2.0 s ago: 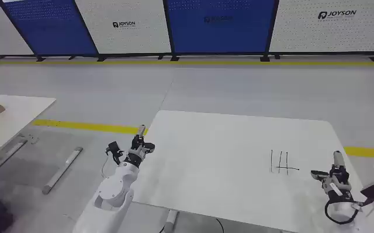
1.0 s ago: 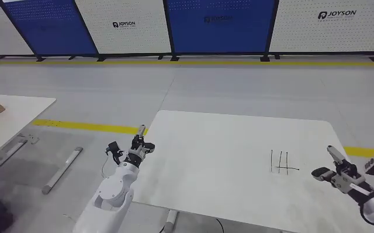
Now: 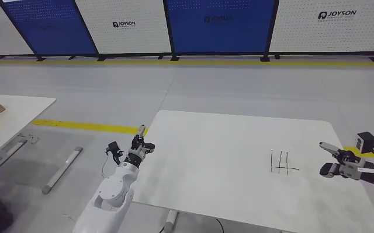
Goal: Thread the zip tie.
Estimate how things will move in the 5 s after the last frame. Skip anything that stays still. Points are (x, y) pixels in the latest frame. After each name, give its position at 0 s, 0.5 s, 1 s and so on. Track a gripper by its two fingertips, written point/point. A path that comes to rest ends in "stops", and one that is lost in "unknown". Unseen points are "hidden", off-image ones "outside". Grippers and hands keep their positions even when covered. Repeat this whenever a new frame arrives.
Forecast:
robot's right gripper: (321, 143)/(320, 170) (323, 143)/(321, 170) (305, 157)/(310, 175) (302, 159)/(308, 175) (291, 161)/(301, 172) (289, 162)/(298, 174) (294, 162)/(302, 175) (292, 162)/(299, 174) (292, 165)/(296, 172) (293, 169)/(293, 169) (295, 167)/(295, 167)

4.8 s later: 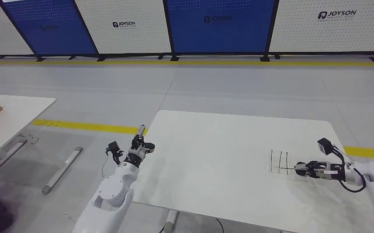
black zip tie: (287, 168) (293, 164) (293, 169) (279, 164) (258, 154) (252, 153) (240, 149) (234, 147) (234, 147) (232, 147) (227, 146)
robot's left gripper: (150, 144)/(143, 124) (150, 144)/(143, 124) (150, 144)/(143, 124) (150, 144)/(143, 124) (150, 144)/(143, 124) (150, 144)/(143, 124) (150, 144)/(143, 124) (150, 144)/(143, 124) (172, 144)/(169, 124) (183, 148)/(185, 128) (203, 154)/(210, 136)
robot's right gripper: (293, 168)/(293, 168) (303, 164)/(303, 164) (306, 175)/(306, 175) (295, 159)/(295, 159) (268, 152)/(268, 152) (264, 154)/(264, 154) (246, 144)/(246, 144) (242, 145)/(242, 145) (242, 145)/(242, 145) (240, 145)/(240, 145) (232, 145)/(233, 145)

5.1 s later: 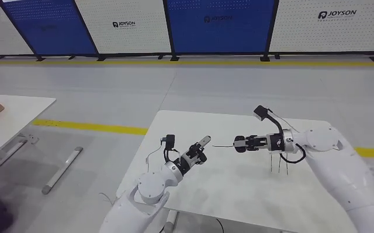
black zip tie: (226, 146) (223, 148) (221, 150) (221, 150) (221, 150) (221, 149) (220, 149) (215, 149) (211, 150) (209, 151) (206, 151)
robot's left gripper: (202, 154)/(210, 136) (218, 166)/(220, 139) (225, 166)/(221, 134) (220, 161)/(217, 133) (224, 149)/(224, 148) (224, 148)/(224, 146) (224, 148)/(224, 147) (218, 147)/(218, 147) (214, 148)/(214, 148) stops
robot's right gripper: (232, 145)/(233, 145) (228, 148)/(229, 148) (226, 148)/(226, 148) (226, 148)/(226, 148) (226, 148)/(226, 148) (226, 148)/(226, 148) (225, 149)/(225, 149) (233, 142)/(241, 144) (240, 140)/(242, 146) stops

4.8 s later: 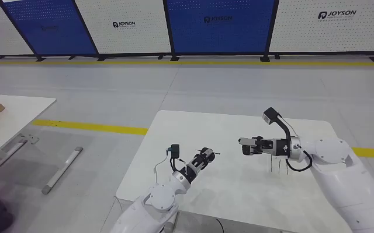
black zip tie: (207, 151) (203, 151) (200, 151) (198, 151) (204, 153) (210, 154) (214, 153) (218, 153) (220, 153) (222, 154) (225, 150)
robot's left gripper: (212, 149)/(212, 149) (210, 147)/(210, 147) (202, 146)/(202, 146) (205, 148)/(205, 148) (218, 155)/(218, 155) (215, 150)/(215, 150) (220, 150)/(220, 150) (223, 151)/(223, 151) (224, 150)/(224, 150) (223, 151)/(223, 151) (195, 143)/(217, 143)
robot's right gripper: (240, 141)/(241, 148) (240, 141)/(241, 148) (240, 141)/(241, 148) (240, 141)/(241, 148) (233, 149)/(247, 147) (232, 157)/(239, 154) (231, 158)/(235, 155) (228, 155)/(230, 155) (228, 156)/(229, 155) (229, 155)/(229, 155) (233, 151)/(233, 151)

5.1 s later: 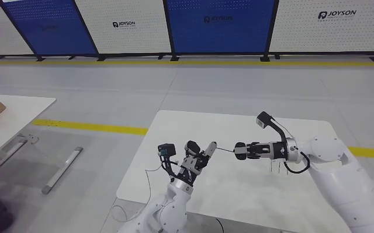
black zip tie: (225, 150) (227, 152) (230, 150) (230, 149) (230, 149) (229, 148) (228, 147) (226, 146) (223, 142) (221, 139) (219, 136)
robot's left gripper: (193, 142)/(216, 143) (184, 133)/(223, 156) (166, 117)/(200, 140) (192, 113)/(210, 142) (193, 114)/(211, 143) (206, 121)/(213, 150) (206, 119)/(213, 147) (207, 118)/(214, 146) (208, 120)/(215, 148) (206, 117)/(213, 144) (213, 124)/(217, 142)
robot's right gripper: (233, 151)/(233, 151) (235, 153)/(235, 153) (237, 152)/(237, 152) (237, 151)/(238, 151) (237, 151)/(238, 151) (237, 151)/(238, 151) (237, 147)/(237, 148) (233, 148)/(234, 148) (231, 142)/(231, 142) (228, 139)/(228, 139) (226, 139)/(226, 139)

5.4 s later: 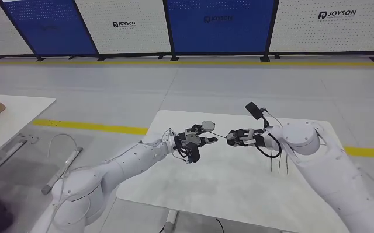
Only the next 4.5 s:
black zip tie: (219, 135) (219, 135) (217, 140) (212, 145) (208, 139) (205, 135) (199, 137) (198, 152) (197, 153) (196, 150)
robot's left gripper: (214, 124)/(218, 141) (219, 133)/(219, 133) (218, 136)/(218, 137) (217, 145)/(217, 145) (214, 141)/(214, 141) (207, 133)/(207, 134) (203, 137)/(203, 137) (202, 155)/(202, 156) (203, 154)/(203, 154) (200, 149)/(200, 149)
robot's right gripper: (226, 138)/(226, 138) (226, 137)/(226, 137) (225, 132)/(233, 139) (231, 131)/(246, 148) stops

